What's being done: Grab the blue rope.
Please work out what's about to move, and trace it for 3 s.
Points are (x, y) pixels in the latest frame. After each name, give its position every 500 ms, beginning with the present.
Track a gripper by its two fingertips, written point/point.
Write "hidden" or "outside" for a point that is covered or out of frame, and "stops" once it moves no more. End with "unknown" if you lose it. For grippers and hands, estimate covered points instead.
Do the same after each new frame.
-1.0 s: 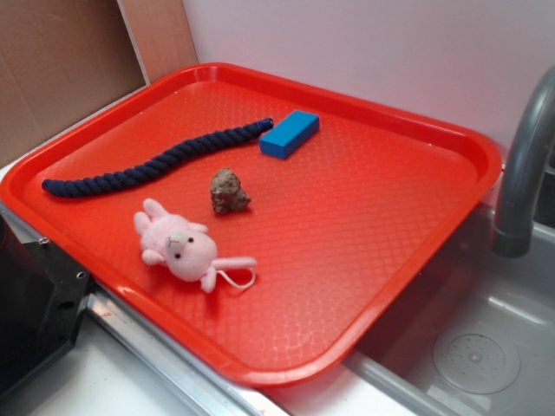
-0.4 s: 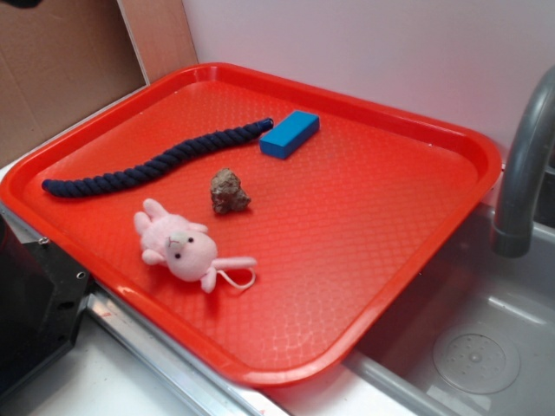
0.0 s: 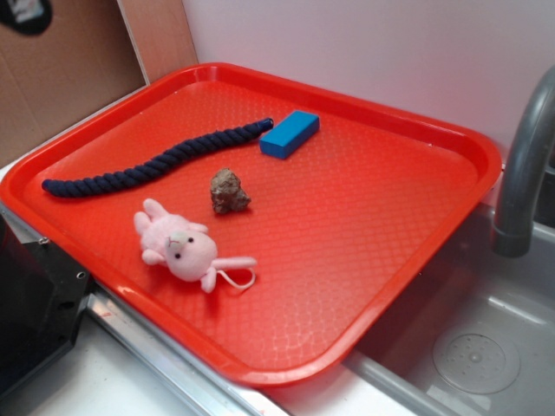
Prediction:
dark blue rope: (161, 162) (161, 162) (161, 162) (161, 162) (154, 167) (144, 142) (139, 95)
robot's right gripper: outside/(36, 24) (28, 85)/(44, 110) (82, 140)/(93, 174) (108, 172)/(119, 207) (116, 185)/(121, 206) (98, 169)/(110, 182) (111, 107)/(131, 112)

